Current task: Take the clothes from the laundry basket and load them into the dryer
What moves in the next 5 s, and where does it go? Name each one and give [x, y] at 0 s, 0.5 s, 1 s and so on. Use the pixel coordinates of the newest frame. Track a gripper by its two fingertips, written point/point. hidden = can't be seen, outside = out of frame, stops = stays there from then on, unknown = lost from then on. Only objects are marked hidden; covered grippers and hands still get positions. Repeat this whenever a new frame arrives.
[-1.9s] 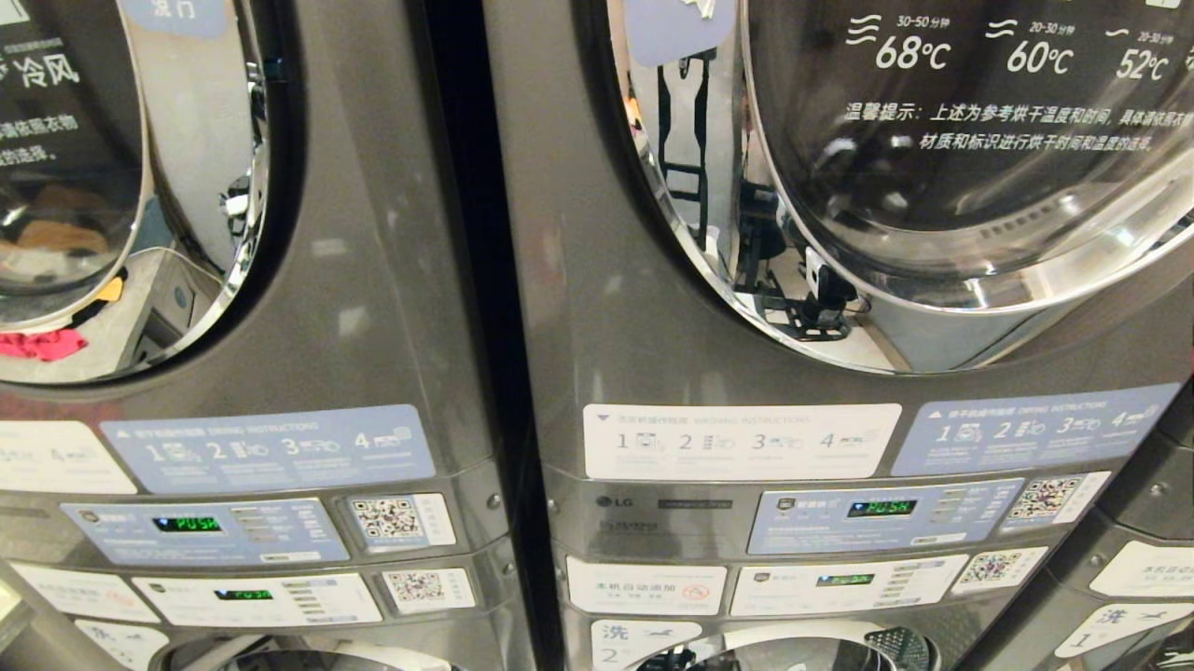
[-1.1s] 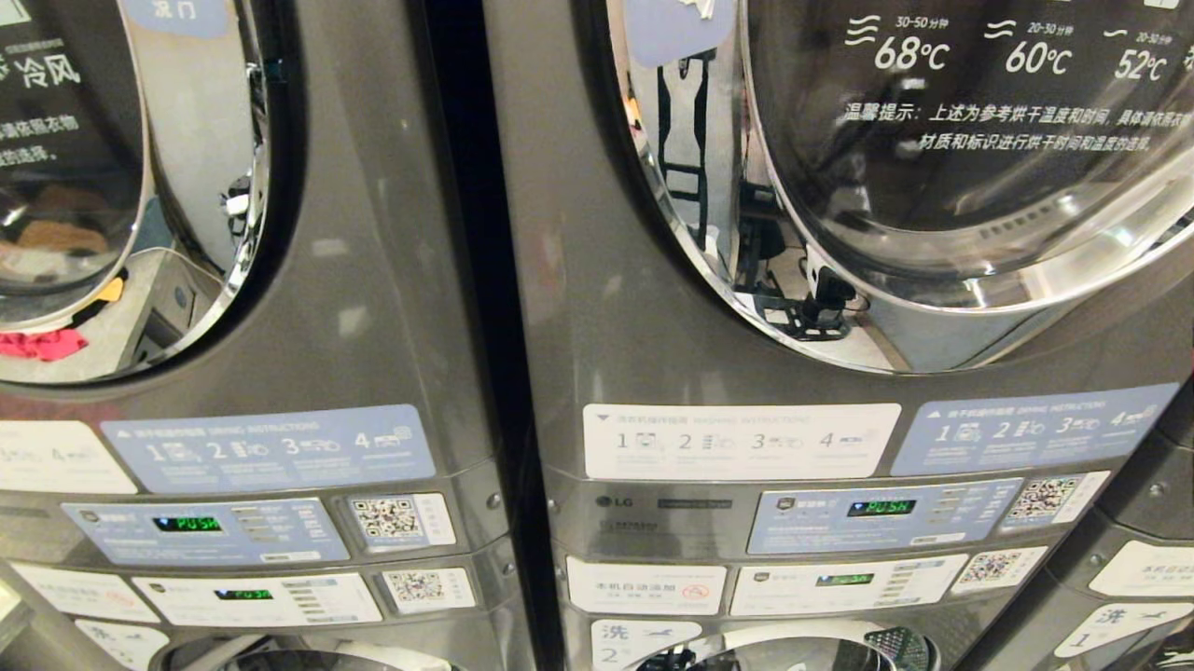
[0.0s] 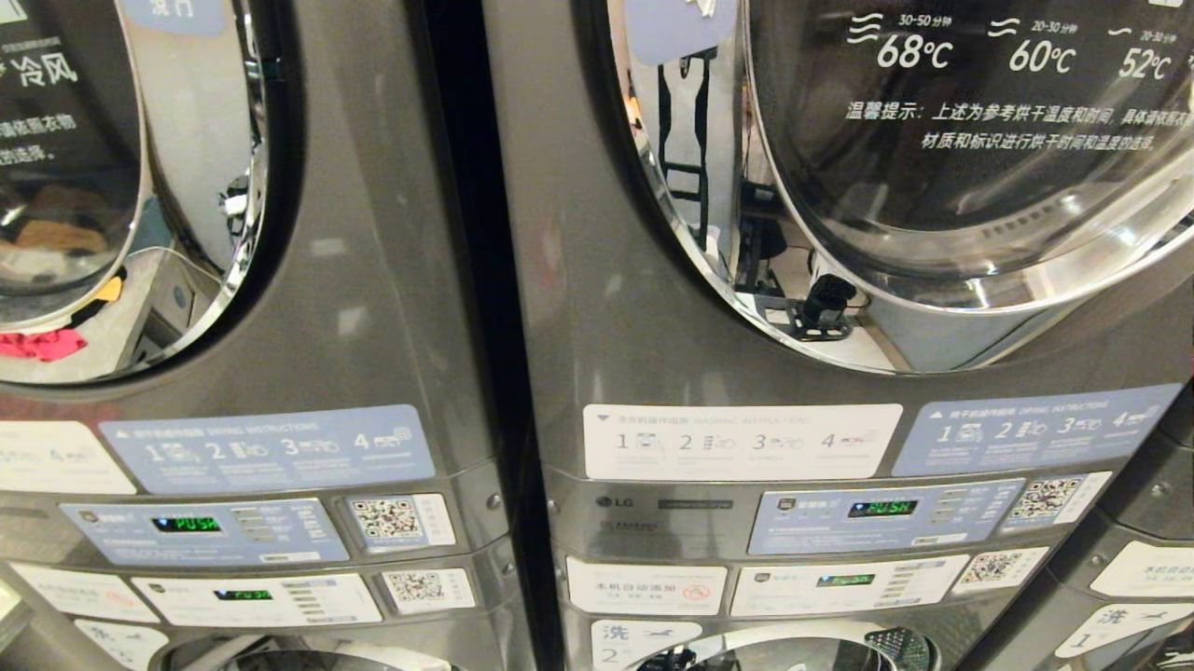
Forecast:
right gripper: outside [901, 15]/[907, 0] [821, 0]/[832, 0] [777, 5]/[787, 0] [747, 2]/[757, 0] [728, 0]/[739, 0] [728, 2]/[739, 0] [762, 10]/[770, 0] [858, 4]/[868, 0] [886, 2]/[896, 0] [824, 6]/[834, 0]

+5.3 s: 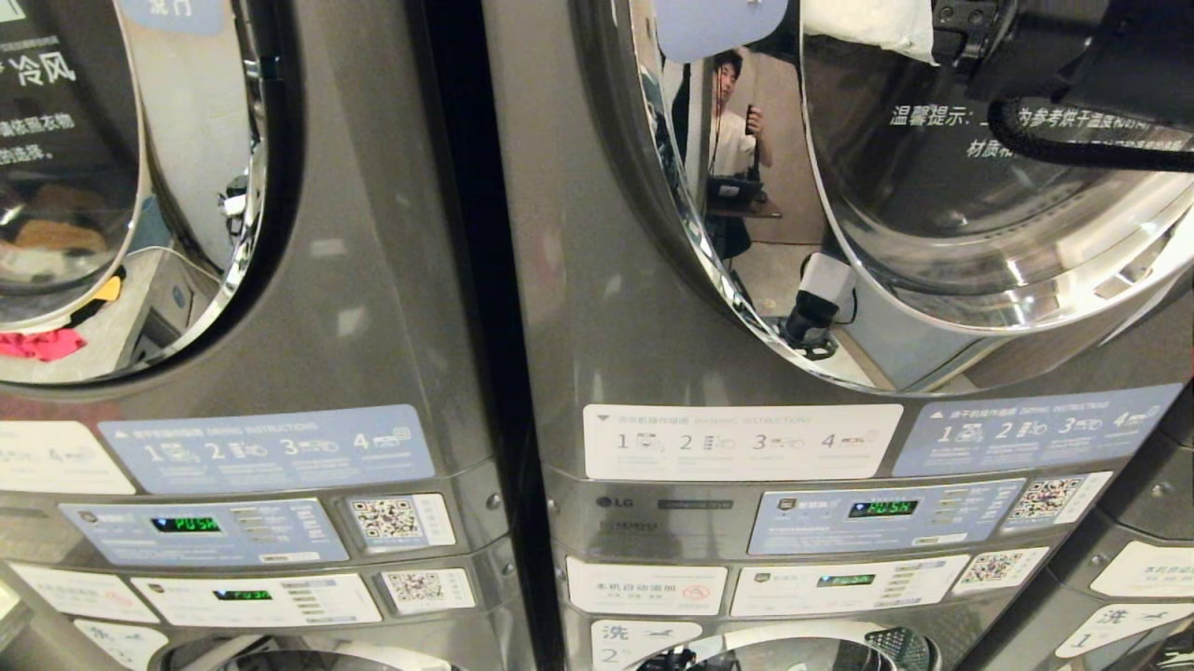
round chrome-rimmed dryer door: [968, 145] [981, 156] [1002, 174] [1025, 192] [1065, 218] [1105, 242] stops

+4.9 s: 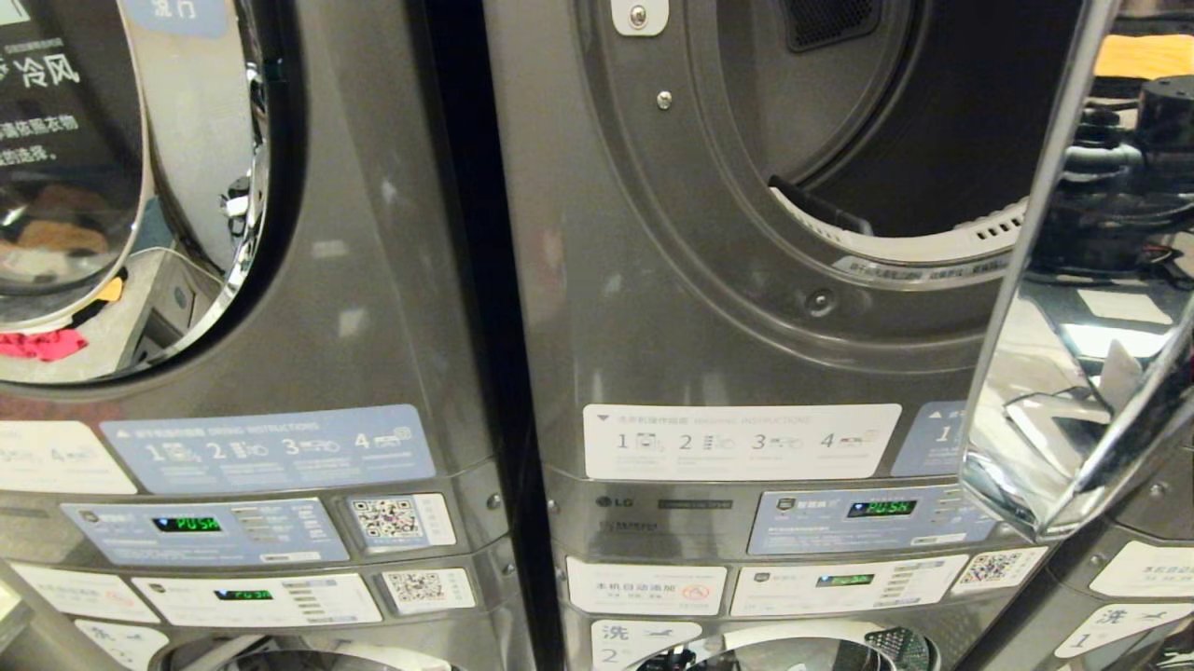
round chrome-rimmed dryer door: [1108, 242] [1108, 242] [1108, 242] [1111, 239] [1114, 236] [1118, 233] [1123, 229] [1127, 226] [1131, 221] [1136, 215] [1141, 210]

